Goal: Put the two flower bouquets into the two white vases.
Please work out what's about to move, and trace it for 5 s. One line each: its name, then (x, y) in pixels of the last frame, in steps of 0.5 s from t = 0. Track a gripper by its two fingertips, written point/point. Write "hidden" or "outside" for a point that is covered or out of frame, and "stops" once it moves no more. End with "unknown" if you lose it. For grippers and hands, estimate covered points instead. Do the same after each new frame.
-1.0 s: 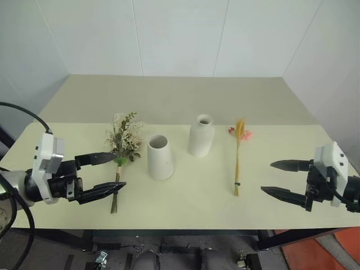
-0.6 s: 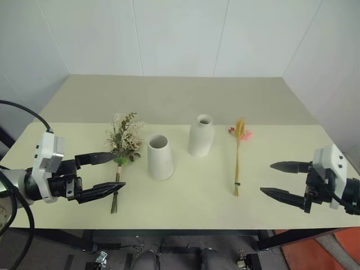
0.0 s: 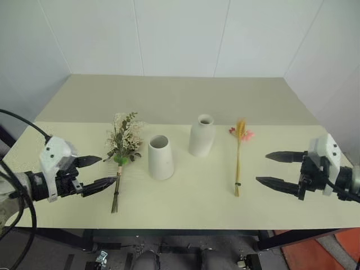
wheat bouquet with pink flowers: (238, 151) (235, 150) (235, 150) (235, 150) (240, 147) (247, 45) (211, 39) (207, 59) (204, 73) (201, 87) (210, 87)
leafy white and pink bouquet: (121, 153) (118, 154) (118, 154) (118, 154) (118, 154) (118, 154) (118, 154) (118, 153) (119, 152) (120, 151) (116, 45)
left gripper: (102, 159)/(117, 178) (109, 149)/(124, 169) (108, 157)/(125, 173) (122, 132)/(134, 157) (123, 128)/(136, 156) (121, 128)/(133, 156) (121, 127)/(133, 156) (119, 137)/(128, 159) (114, 149)/(121, 161) (110, 160)/(114, 164) (121, 75)/(124, 78)
right gripper: (265, 156)/(256, 178) (249, 135)/(236, 152) (244, 133)/(231, 150) (240, 142)/(226, 155) (237, 144)/(233, 147) (246, 47)/(243, 49) (212, 37)/(209, 39) (216, 68)/(213, 76) (224, 93)/(221, 111) (232, 119)/(229, 145) (235, 123)/(232, 148)

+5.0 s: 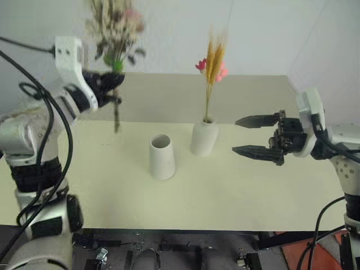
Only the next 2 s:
leafy white and pink bouquet: (116, 45) (163, 31) (173, 60) (175, 86) (172, 97)
left gripper: (121, 75)/(124, 78) (172, 55)/(174, 57) (166, 92)/(172, 97) (132, 120)/(146, 135) (101, 135)/(119, 158)
right gripper: (235, 123)/(232, 148) (248, 130)/(245, 155) (251, 133)/(247, 160) (254, 134)/(250, 161) (257, 134)/(252, 160)

